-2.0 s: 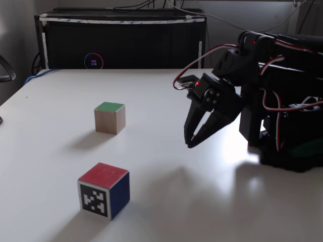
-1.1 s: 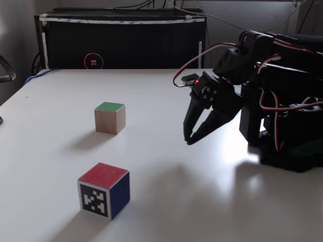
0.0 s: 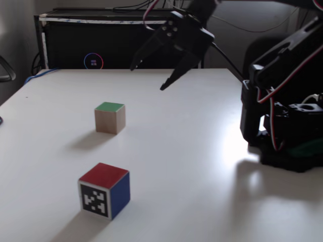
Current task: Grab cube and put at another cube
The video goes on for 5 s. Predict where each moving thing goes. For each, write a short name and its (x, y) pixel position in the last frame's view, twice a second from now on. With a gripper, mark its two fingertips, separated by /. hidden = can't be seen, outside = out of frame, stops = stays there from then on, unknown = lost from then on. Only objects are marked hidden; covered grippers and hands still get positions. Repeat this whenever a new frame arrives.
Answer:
wooden cube with green top: (110, 118) (110, 118) (110, 118) (110, 118) (110, 118) (111, 118) (112, 118) (110, 113) (109, 101) (121, 81) (143, 81)
gripper: (160, 91)/(135, 75) (147, 91)/(121, 80) (140, 89)/(110, 78) (129, 99)/(100, 91) (123, 106)/(95, 99) (125, 116)/(98, 110) (125, 120)/(104, 116) (121, 118)/(104, 114) (122, 107)/(105, 103) (128, 83)/(106, 77) (158, 88)/(128, 82)

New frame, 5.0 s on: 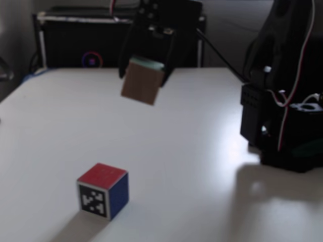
wooden cube with green top: (143, 81) (140, 109) (122, 131) (112, 142) (108, 152) (103, 156) (100, 161) stops
gripper: (158, 88)/(128, 82) (159, 114)/(126, 110) (140, 136)/(107, 134) (130, 144)/(96, 141) (127, 157)/(93, 156) (122, 160)/(88, 159) (123, 162)/(80, 161) (133, 148)/(81, 146) (179, 38)/(143, 7) (169, 106)/(154, 91) (180, 135)/(178, 134)

